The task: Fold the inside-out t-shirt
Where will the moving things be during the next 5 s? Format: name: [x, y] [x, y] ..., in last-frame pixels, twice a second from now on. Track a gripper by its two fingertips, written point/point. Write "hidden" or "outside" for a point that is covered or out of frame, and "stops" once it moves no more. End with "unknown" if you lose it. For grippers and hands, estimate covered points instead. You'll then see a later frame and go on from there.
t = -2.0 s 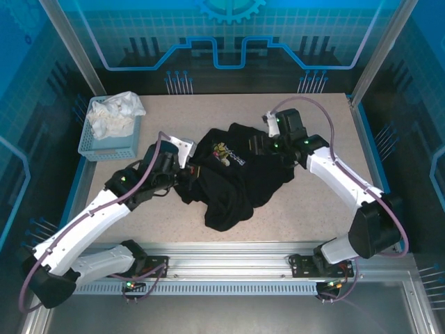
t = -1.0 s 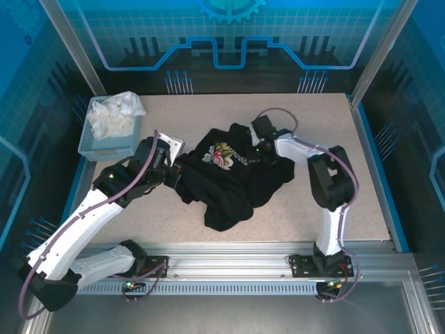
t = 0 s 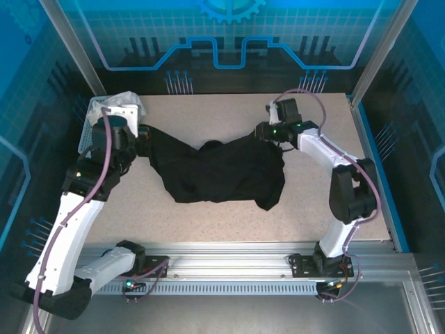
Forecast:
black t-shirt: [217, 169] [217, 171] [217, 171] [212, 167] [208, 165] [206, 170] [203, 176] stops
robot's left gripper: [143, 129]/[143, 129] [146, 136]/[146, 136] [148, 137]/[148, 137] [148, 137]/[149, 137] [113, 130]/[114, 130] [114, 134]/[114, 134] [124, 134]/[125, 134] stops
robot's right gripper: [258, 132]/[263, 132] [278, 166]/[288, 167] [280, 174]/[285, 175] [282, 178]/[283, 178] [287, 134]/[288, 134] [257, 185]/[257, 185] [261, 199]/[265, 199] [258, 195]/[264, 196] [255, 192]/[260, 192] [259, 185]/[260, 185] [269, 176]/[270, 176]

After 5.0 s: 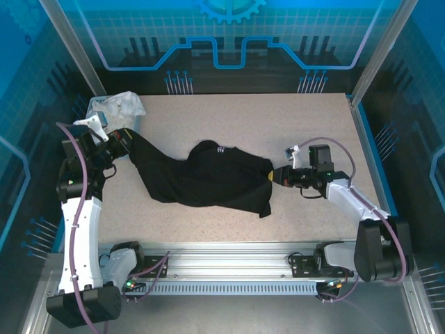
black t-shirt: [204, 176] [204, 176] [204, 176] [204, 176] [203, 175] [208, 148] [220, 141] [234, 159] [210, 109] [213, 163] [222, 160]
robot's left gripper: [126, 133]/[126, 133] [126, 133]/[127, 133] [126, 133]/[127, 133] [126, 132]/[127, 132] [127, 132]/[127, 132] [107, 108]/[107, 108] [49, 67]/[49, 67] [136, 67]/[136, 67] [53, 72]/[53, 72] [38, 24]/[38, 24] [163, 49]/[164, 49]
robot's right gripper: [269, 176]/[270, 176] [267, 184]/[270, 185] [269, 187]/[275, 188] [267, 191]/[273, 192] [270, 189]/[270, 189] [322, 115]/[322, 115] [372, 99]/[372, 99] [324, 88]/[324, 89] [380, 102]/[381, 102] [407, 97]/[408, 97] [318, 81]/[318, 81]

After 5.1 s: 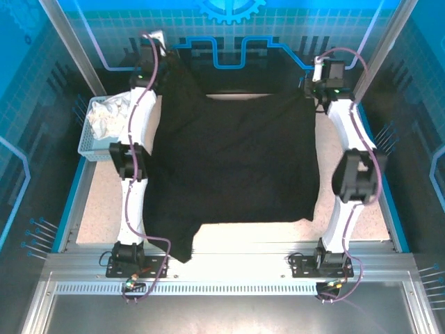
robot's left gripper: [168, 54]/[173, 53] [167, 100]/[180, 94] [209, 169]/[223, 168] [258, 194]/[267, 207] [274, 198]/[280, 214] [287, 204]/[290, 215] [287, 204]/[287, 204] [281, 197]/[281, 197] stops
robot's right gripper: [307, 84]/[312, 84] [300, 121]/[311, 122] [296, 183]/[308, 186] [308, 187]/[318, 191] [304, 183]/[306, 184] [297, 177]/[298, 178] [296, 172]/[304, 175] [300, 186]/[310, 189] [294, 194]/[304, 197] [302, 187]/[304, 187] [295, 175]/[297, 176]

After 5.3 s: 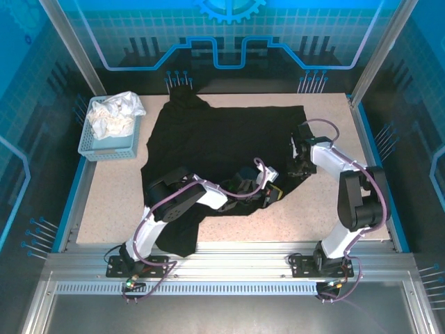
robot's left gripper: [280, 193]/[281, 193] [280, 192]/[281, 192] [280, 192]/[281, 192] [280, 192]/[281, 192] [281, 192]/[281, 192] [281, 192]/[281, 192] [291, 207]/[291, 207] [288, 205]/[293, 214] [261, 175]/[269, 180] [198, 147]/[209, 142] [191, 144]/[201, 138]
robot's right gripper: [291, 173]/[299, 173] [293, 182]/[304, 181] [294, 183]/[302, 182] [302, 180]/[303, 180] [297, 169]/[297, 169] [300, 173]/[300, 173] [311, 192]/[311, 192] [325, 196]/[329, 201] [298, 172]/[308, 176] [289, 149]/[298, 153] [285, 138]/[292, 142]

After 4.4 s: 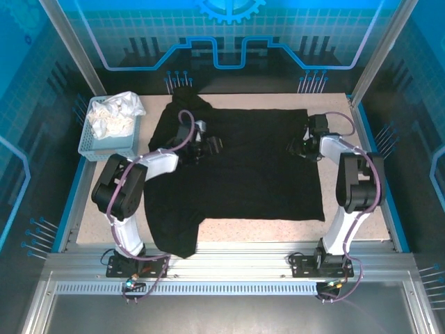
black t-shirt: [227, 169] [226, 164] [226, 160] stops
robot's left gripper: [208, 148]/[219, 145] [190, 146]/[200, 141] [193, 135]/[203, 129] [189, 137]/[200, 129] [198, 171]/[209, 164] [198, 172]/[209, 166] [196, 172]/[207, 166] [180, 201]/[195, 198] [162, 231]/[177, 225] [162, 242]/[173, 237] [164, 242]/[164, 242]
robot's right gripper: [291, 150]/[300, 154] [285, 141]/[293, 145] [287, 132]/[295, 136] [298, 140]/[308, 144] [308, 190]/[319, 196] [316, 202]/[325, 209] [316, 204]/[321, 207] [318, 197]/[318, 198] [310, 196]/[310, 197] stops

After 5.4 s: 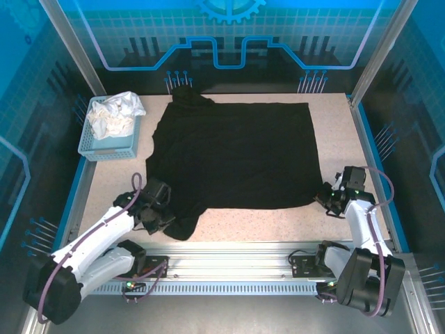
black t-shirt: [227, 160] [229, 153] [231, 146] [232, 143] [232, 141] [232, 138] [232, 137] [232, 137] [237, 152] [238, 155] [238, 155]
robot's left gripper: [169, 222]/[169, 222] [163, 191]/[163, 191] [162, 168]/[162, 168] [163, 148]/[164, 147] [162, 145]/[162, 144] [165, 128]/[165, 128] [161, 135]/[168, 126] [172, 161]/[179, 152] [174, 179]/[180, 171] stops
robot's right gripper: [317, 197]/[318, 197] [320, 182]/[321, 182] [318, 173]/[319, 173] [315, 160]/[315, 161] [313, 152]/[313, 152] [309, 142]/[311, 144] [301, 138]/[309, 144] [295, 157]/[304, 162] [303, 182]/[312, 188] [304, 171]/[313, 177] [308, 150]/[315, 157]

